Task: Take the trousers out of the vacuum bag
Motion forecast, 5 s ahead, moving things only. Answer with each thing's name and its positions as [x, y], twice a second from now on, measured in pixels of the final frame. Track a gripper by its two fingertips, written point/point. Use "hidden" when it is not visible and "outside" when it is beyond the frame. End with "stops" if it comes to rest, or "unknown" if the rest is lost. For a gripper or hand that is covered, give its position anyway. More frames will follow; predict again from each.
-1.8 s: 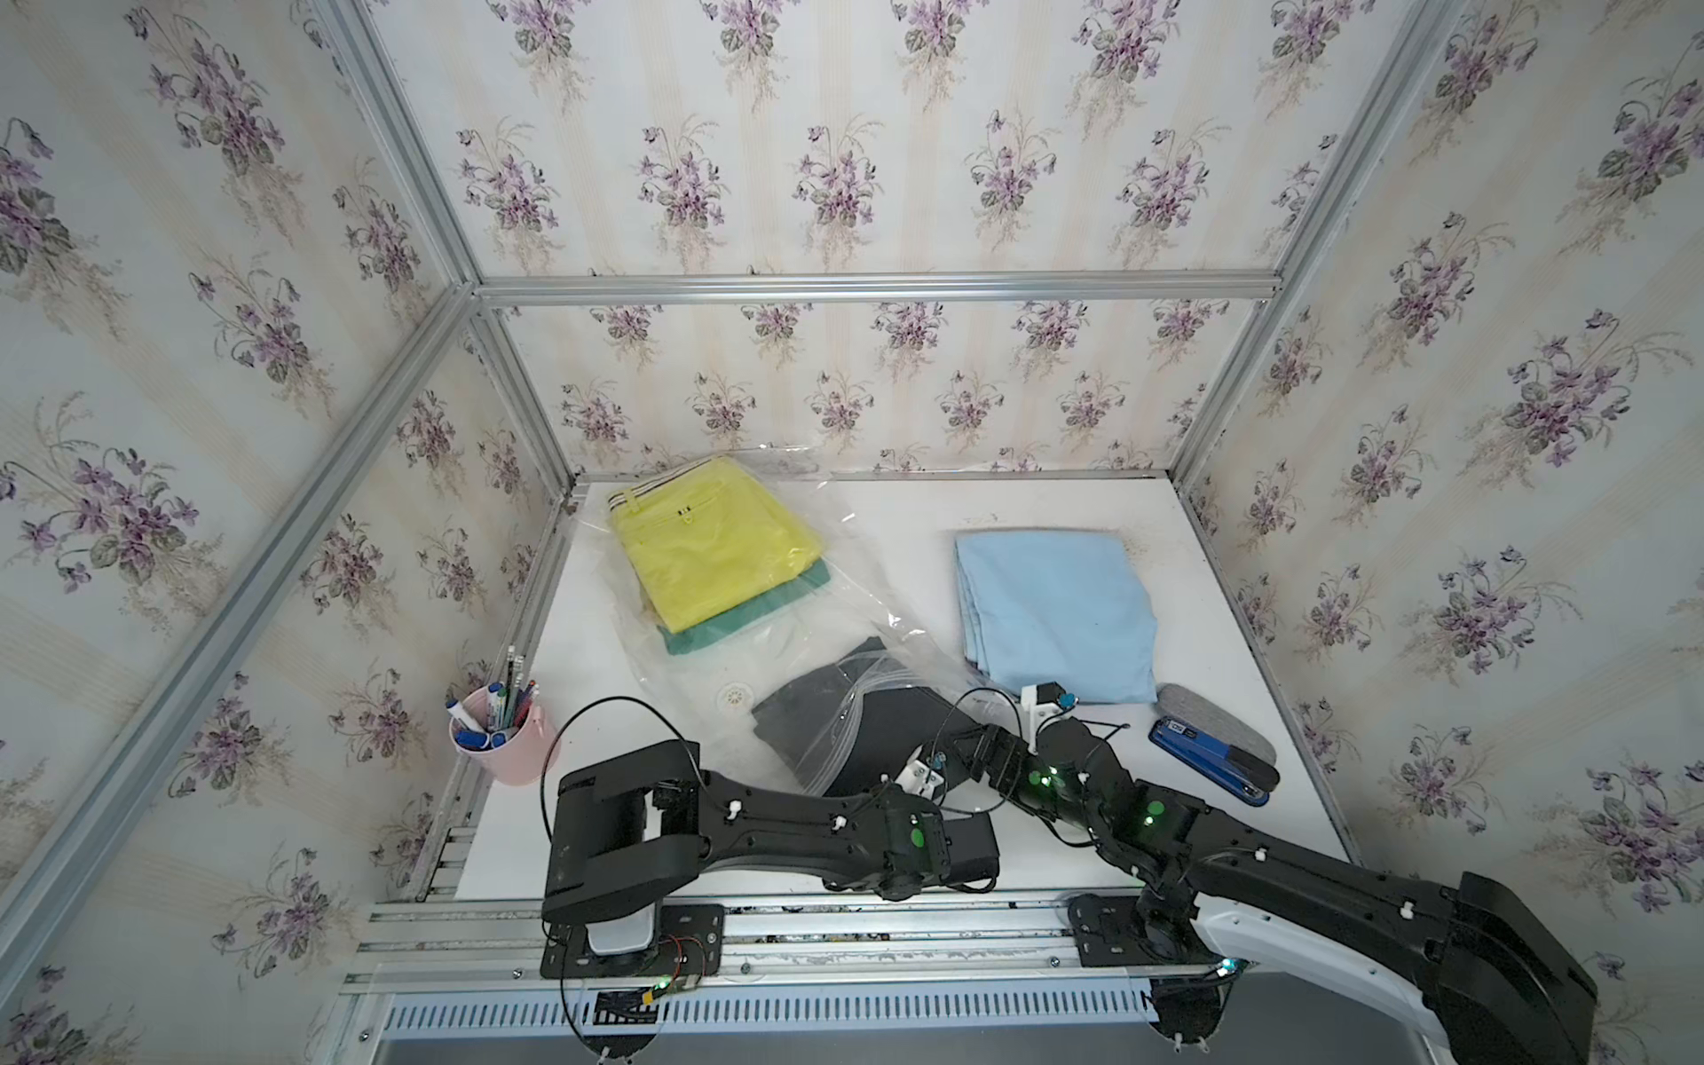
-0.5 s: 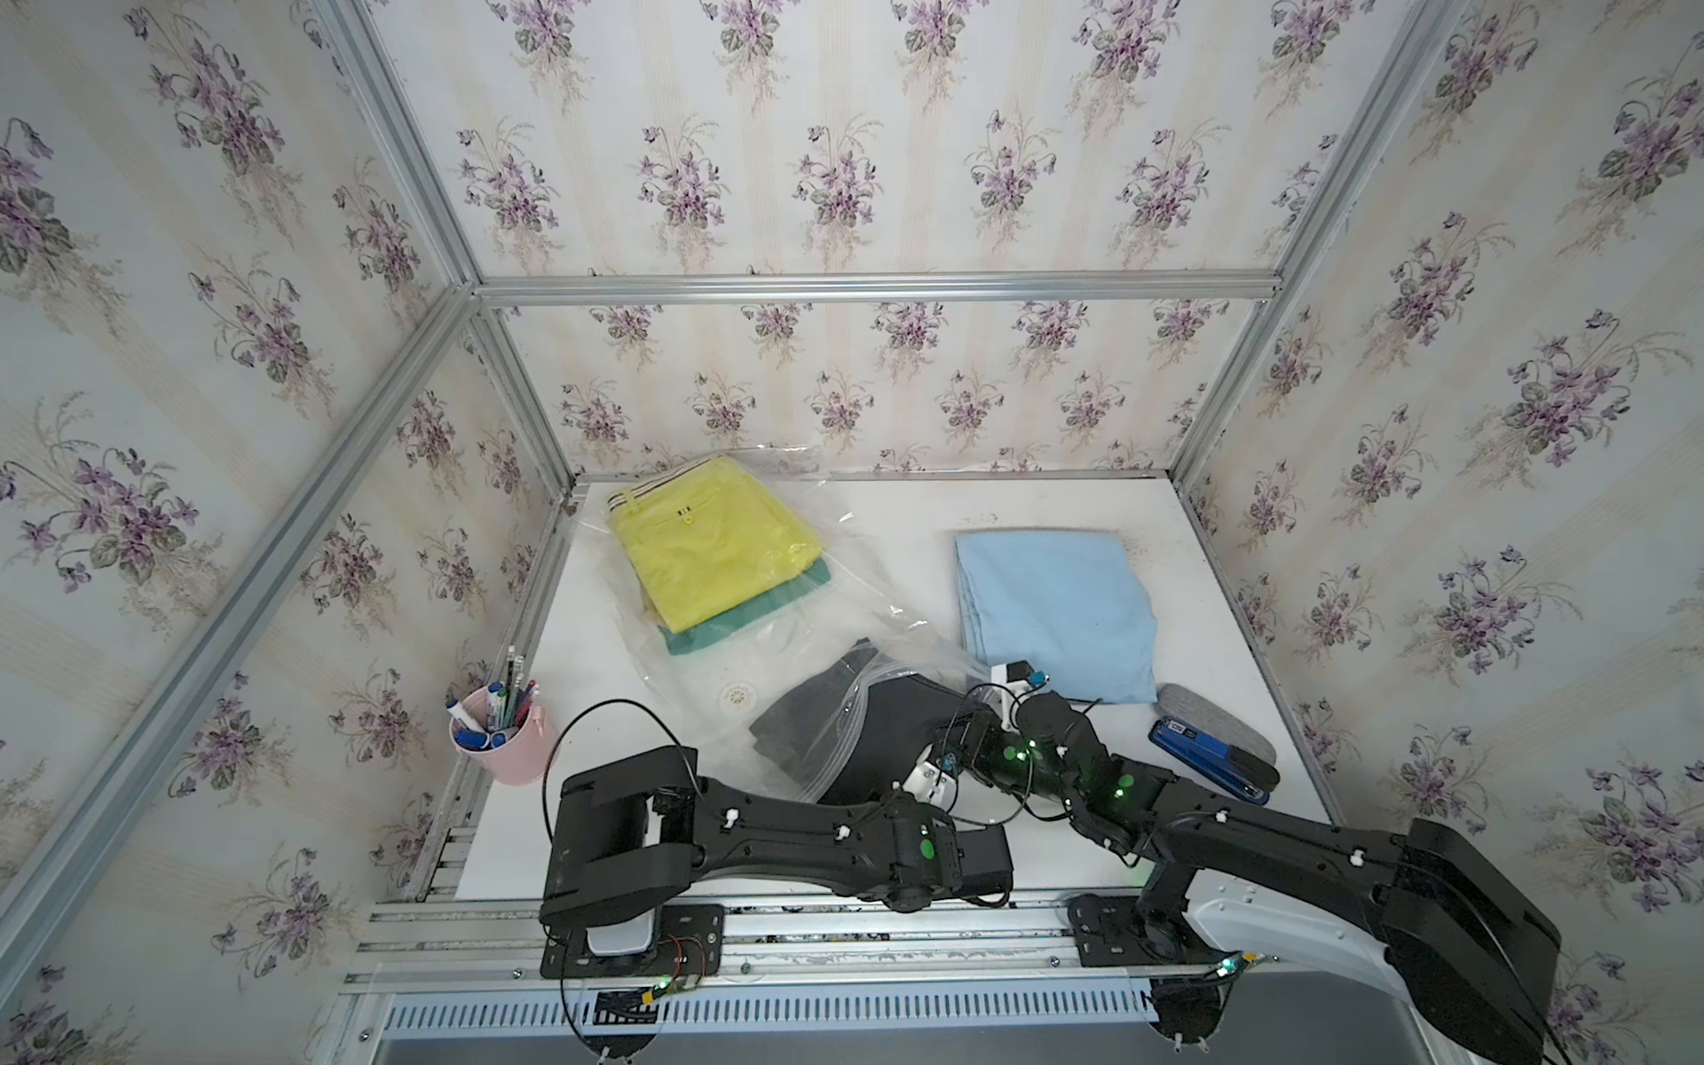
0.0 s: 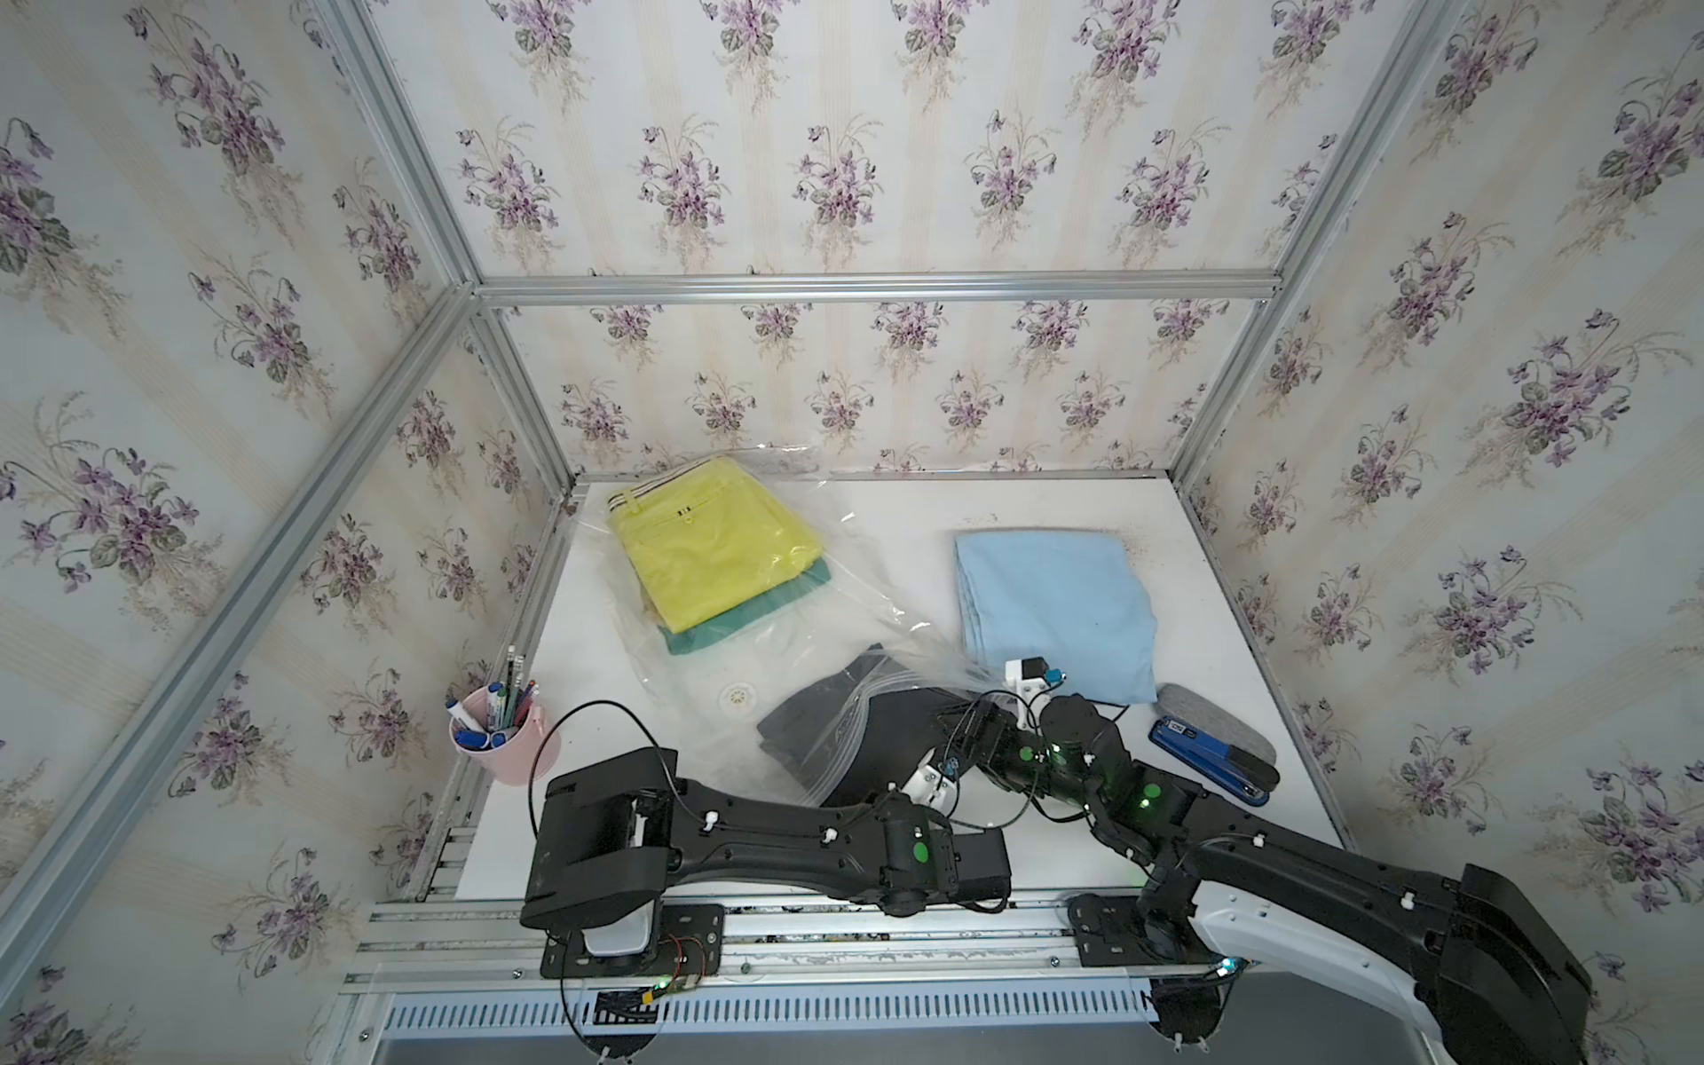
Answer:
dark grey folded trousers: [871, 738] [863, 738] [863, 736] [893, 728] [944, 714] [989, 691] [1038, 652] [1058, 603] [1068, 549] [1076, 493] [1076, 480]
robot's left gripper: [884, 812]/[893, 819] [875, 816]/[884, 824] [879, 815]/[888, 823] [893, 795]/[903, 803] [947, 776]/[959, 785] [994, 766]/[1005, 779] [1047, 725]/[1057, 740] [1045, 649]/[1054, 661] [1016, 566]/[1025, 576] [1007, 509]/[1015, 518] [998, 474]/[1004, 482]
robot's right gripper: [928, 717]/[954, 740] [919, 728]/[946, 755] [917, 731]/[929, 743] [920, 707]/[923, 710] [950, 686]/[952, 686] [992, 674]/[995, 672] [1029, 633]/[1033, 630] [1056, 578]/[1064, 578] [1073, 517]/[1080, 519] [1079, 470]/[1082, 473] [1074, 456]/[1075, 460]

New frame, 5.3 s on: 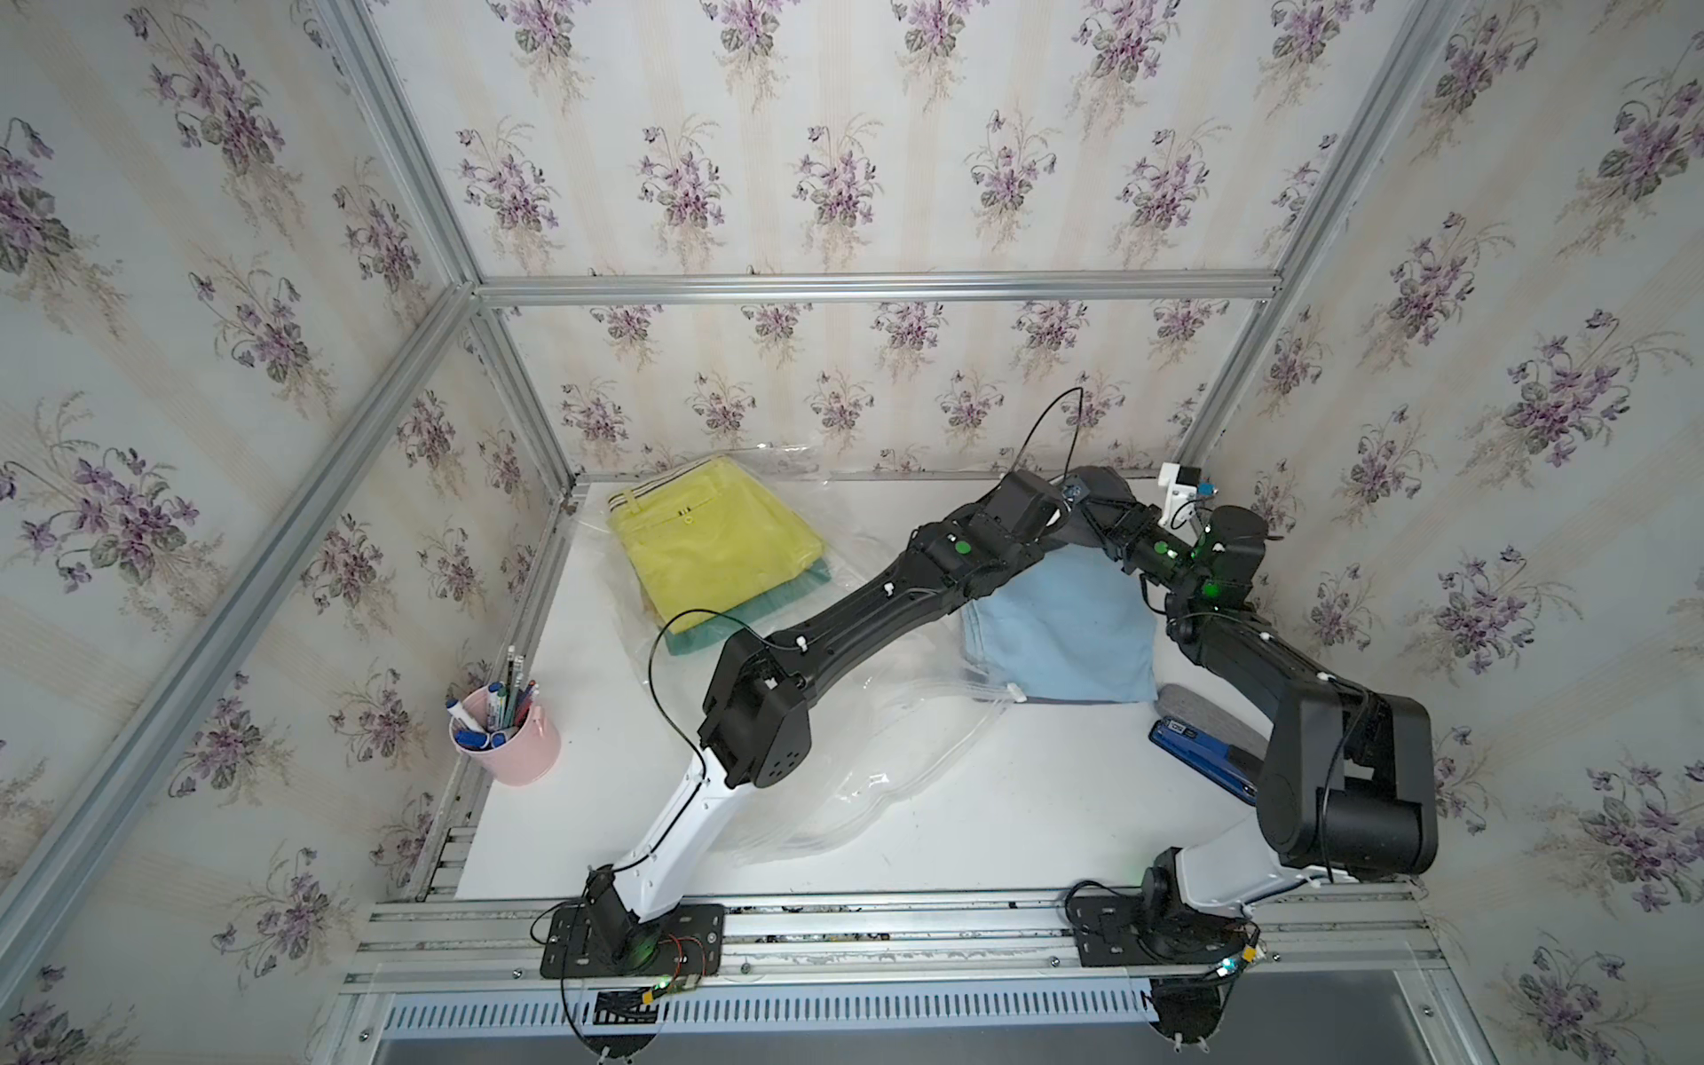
dark grey folded trousers: [1078, 509] [1070, 562] [1068, 582] [1066, 602] [1065, 610] [1065, 611] [1065, 612] [1061, 614] stops
robot's left gripper: [1004, 509]/[1010, 517] [1008, 567]/[1021, 585] [1001, 620]/[1023, 648] [985, 651]/[1034, 706] [997, 622]/[1061, 664] [986, 581]/[1047, 592] [983, 569]/[1028, 570] [996, 573]/[1002, 573] [970, 568]/[1027, 566] [913, 568]/[977, 579] [832, 707]/[899, 753]
robot's right gripper: [1081, 500]/[1082, 503] [1096, 565]/[1097, 569] [1097, 612]/[1099, 617] [1114, 630]/[1137, 664] [1152, 606]/[1190, 642] [1117, 611]/[1151, 640] [1107, 627]/[1139, 655] [1113, 640]/[1147, 669] [1144, 607]/[1181, 638] [1041, 618]/[1071, 631] [1019, 645]/[1047, 657]

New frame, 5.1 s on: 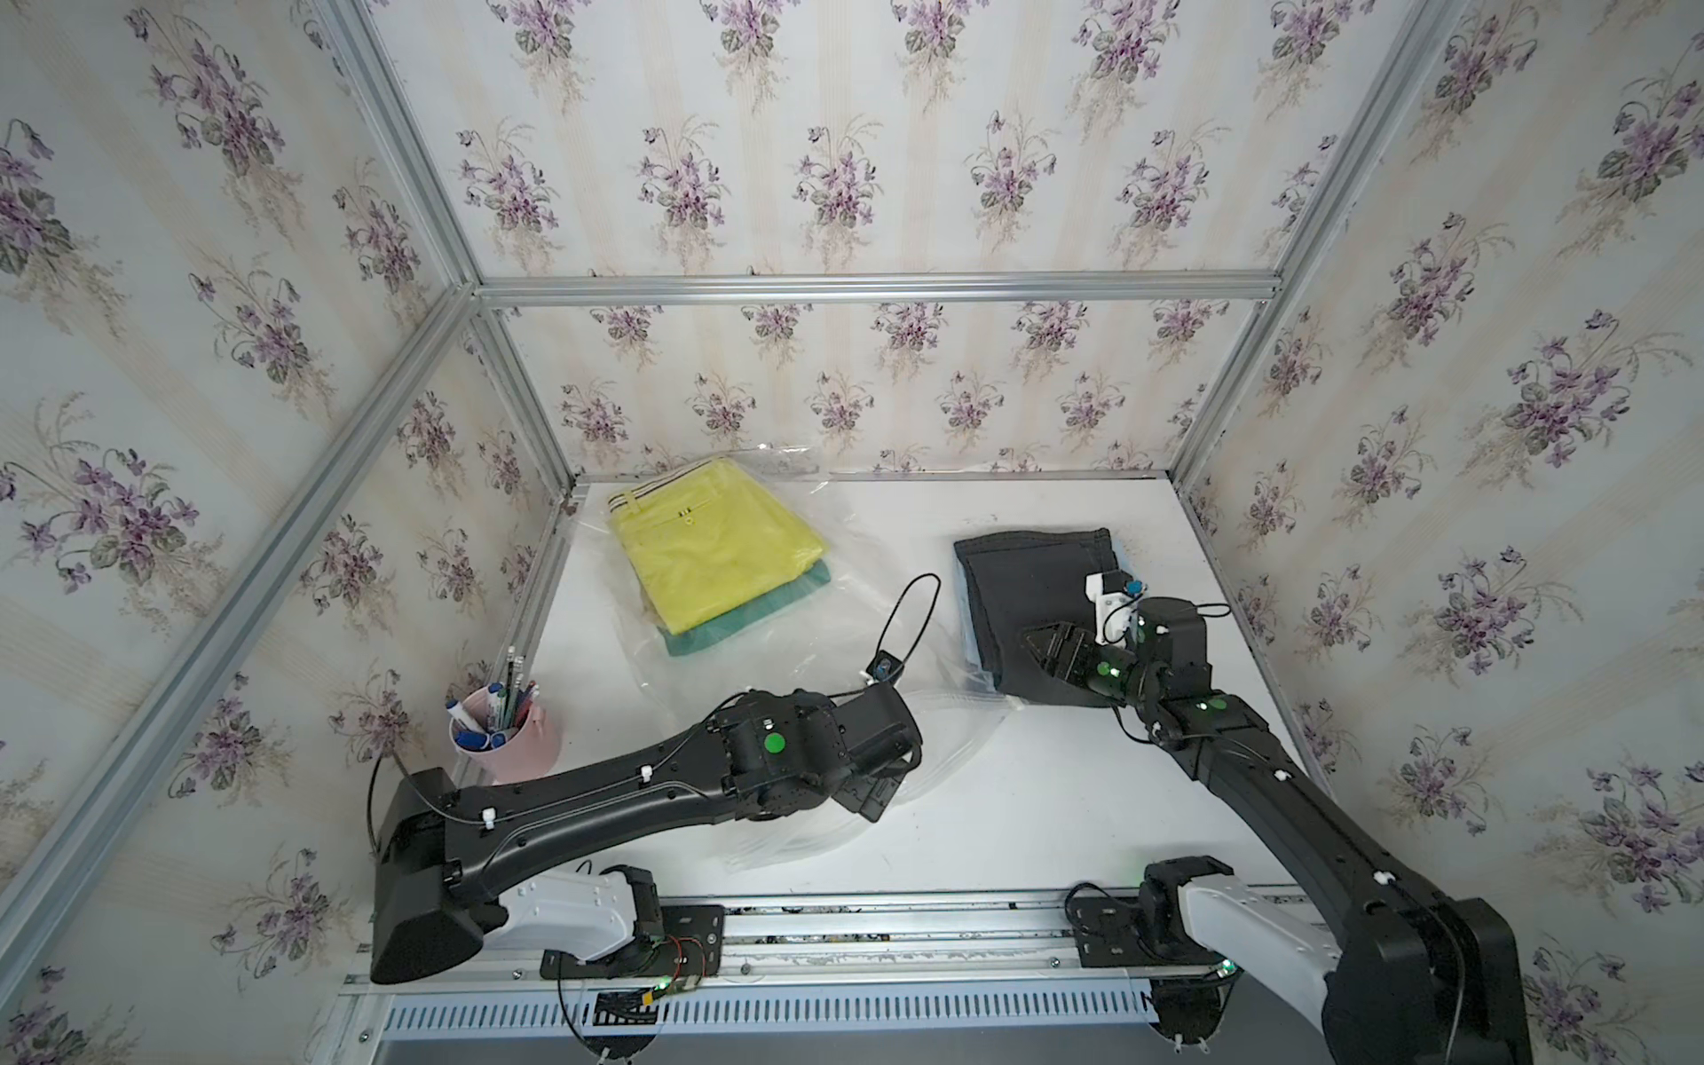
yellow folded trousers: [711, 540] [711, 540] [711, 540] [711, 540] [711, 540] [711, 540] [711, 540] [715, 545] [722, 552] [729, 558] [745, 575]
robot's left gripper: [819, 719]/[886, 767] [829, 717]/[864, 737] [876, 671]/[879, 673] [888, 632]/[891, 633] [877, 618]/[880, 620] [864, 630]/[867, 632] stops
robot's right gripper: [1020, 635]/[1046, 646] [996, 702]/[1013, 702] [923, 790]/[940, 781] [843, 755]/[865, 749] [785, 684]/[804, 691] [777, 605]/[791, 620] [793, 557]/[804, 574] [798, 542]/[809, 557] [801, 545]/[803, 548] [804, 550]/[806, 552] [824, 581]/[825, 583]

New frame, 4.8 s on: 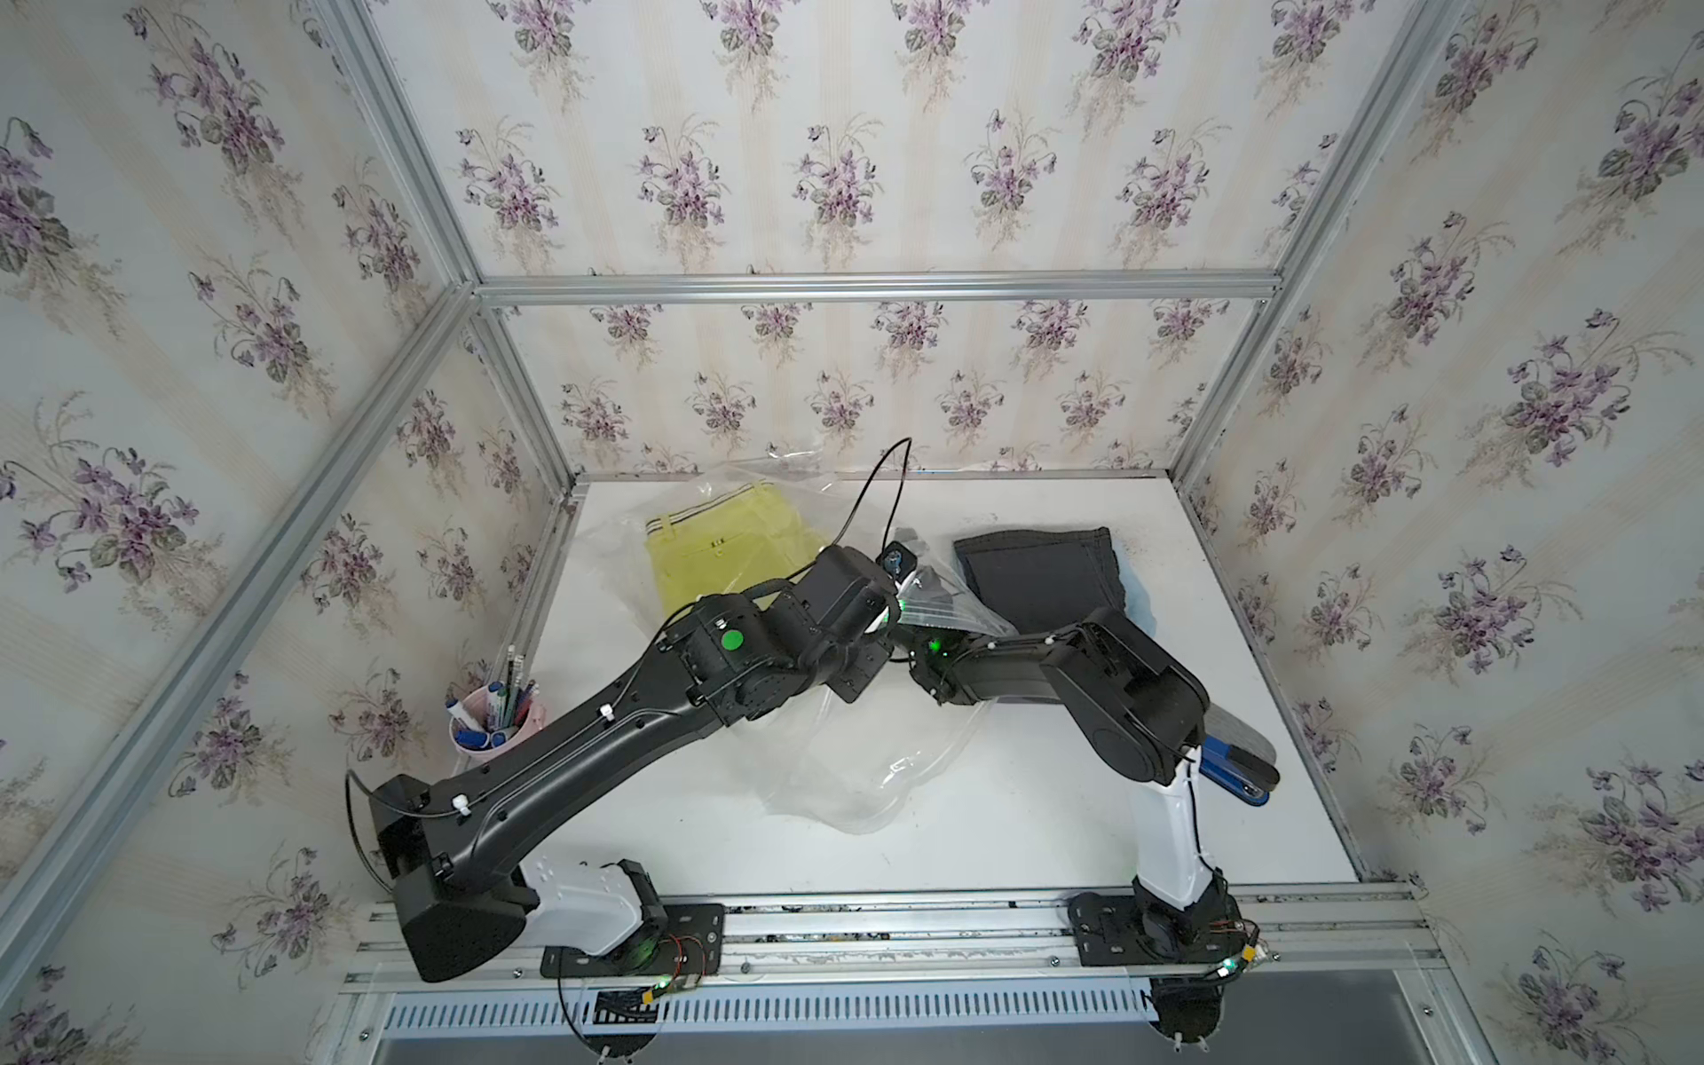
yellow folded trousers: [743, 572] [750, 580] [757, 592] [767, 615] [777, 637] [779, 645] [781, 651] [782, 656] [805, 686] [847, 736] [885, 768]
clear plastic vacuum bag: [807, 634] [812, 637] [819, 644] [830, 656] [841, 667] [841, 673] [841, 677] [839, 678] [835, 680] stops
robot's left gripper: [862, 632]/[864, 634] [856, 629]/[859, 631] [858, 630]/[861, 632] [826, 604]/[878, 646] [773, 609]/[852, 640] [668, 758]/[747, 741] [683, 786]/[725, 755] [701, 744]/[703, 742] [691, 731]/[693, 730] [689, 723]/[691, 721] [688, 718]/[690, 716]
robot's right gripper: [816, 568]/[817, 569] [828, 595]/[839, 608] [814, 596]/[832, 615] [802, 587]/[804, 589] [819, 612]/[820, 614] [834, 635]/[835, 637] [835, 640]/[836, 642] [831, 638]/[832, 640] [857, 670]/[858, 672] [922, 720]/[924, 721] [972, 758]/[975, 760]

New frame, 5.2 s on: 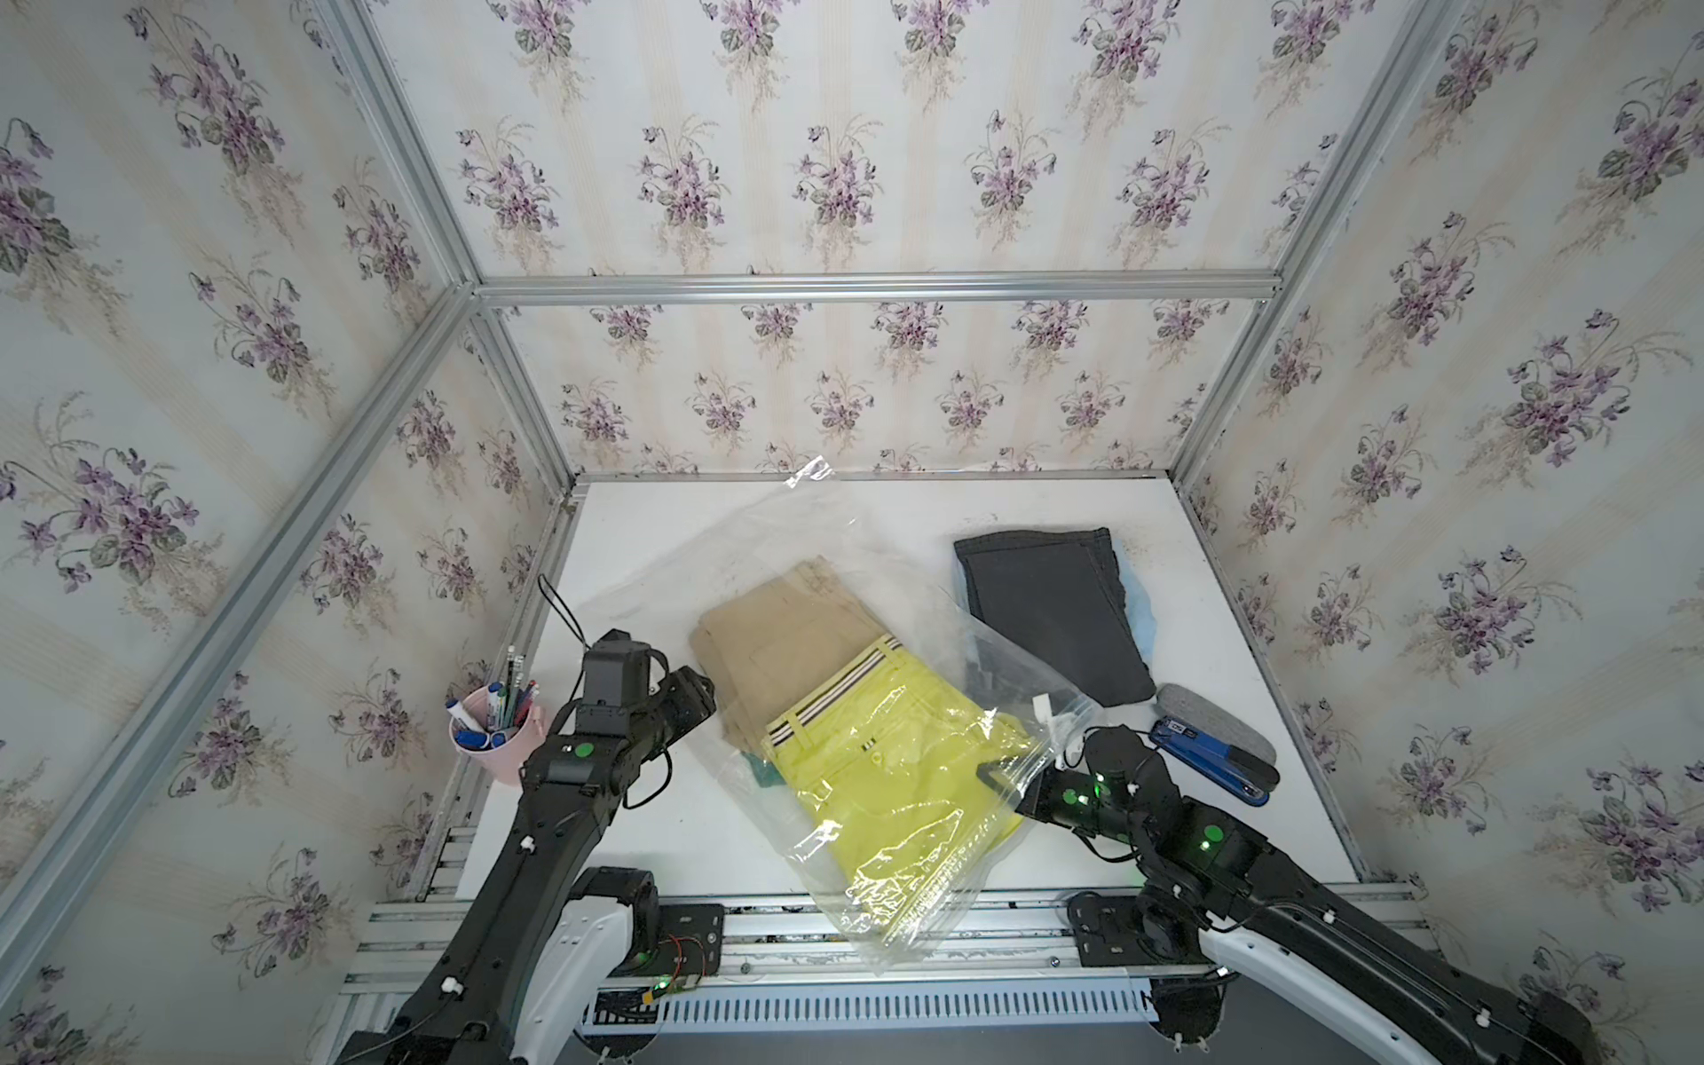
yellow folded trousers: [900, 780] [902, 785] [903, 785] [890, 768] [882, 734] [874, 700] [888, 706] [905, 722] [923, 741] [941, 760] [943, 759]
clear plastic vacuum bag: [844, 695] [847, 697] [847, 698] [839, 683] [835, 658] [831, 633] [824, 623] stops
teal folded trousers: [799, 682] [799, 682] [799, 682] [796, 672] [794, 644] [791, 614] [795, 606] [798, 603] stops
tan folded trousers: [793, 655] [796, 655] [796, 655] [796, 645] [795, 618] [793, 590] [798, 584] [799, 581] stops
robot's left gripper: [679, 710]/[713, 686] [701, 706]/[761, 683] [725, 707]/[791, 689] [736, 699]/[797, 679] [730, 629]/[785, 605] [726, 616]/[780, 592] [726, 613]/[780, 588] [728, 608]/[780, 583] [719, 574]/[773, 551] [777, 630]/[838, 627] [786, 647]/[847, 646]
robot's right gripper: [980, 773]/[983, 774] [984, 783]/[987, 785] [983, 782]/[987, 783] [976, 777]/[980, 779] [944, 716]/[948, 718] [943, 689]/[947, 690] [953, 697]/[957, 698] [995, 726]/[998, 728] [1027, 762]/[1031, 765] [1015, 761]/[1019, 762] [1011, 755]/[1014, 756]

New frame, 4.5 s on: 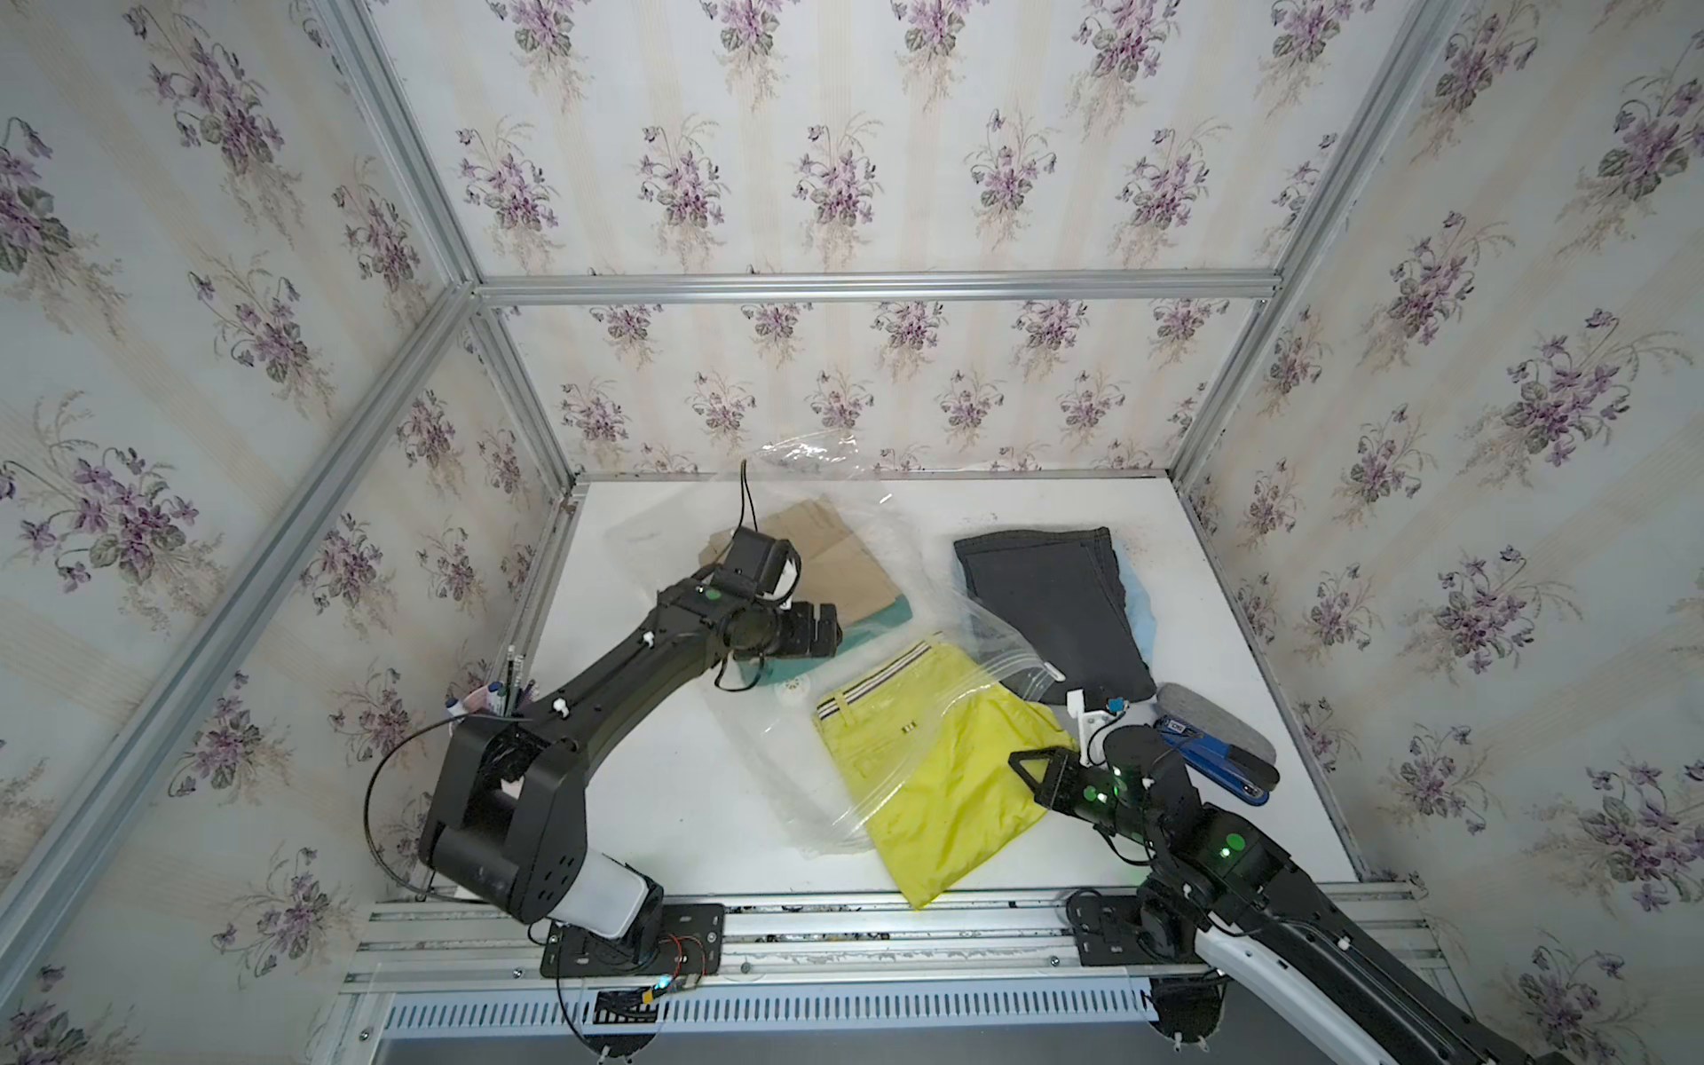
yellow folded trousers: [942, 761] [944, 758] [945, 755] [952, 761] [972, 773] [988, 775] [988, 776] [988, 777] [986, 775] stops
clear plastic vacuum bag: [828, 626] [824, 620] [820, 613] [812, 602] stops
teal folded trousers: [804, 599] [801, 593] [798, 587] [792, 571] [785, 555] stops
tan folded trousers: [801, 575] [797, 568] [793, 561] [787, 547] stops
robot's left gripper: [778, 640]/[840, 637] [785, 648]/[846, 647] [783, 642]/[842, 635] [759, 600]/[815, 588] [730, 562]/[788, 549] [808, 625]/[872, 632] [858, 743]/[920, 758] [840, 765]/[888, 762] [841, 758]/[887, 753] [854, 739]/[890, 735] [882, 724]/[885, 724]
robot's right gripper: [1014, 760]/[1018, 761] [1010, 756]/[1014, 757] [1006, 756]/[1009, 757] [1018, 757]/[1022, 758] [1047, 767]/[1051, 770] stops

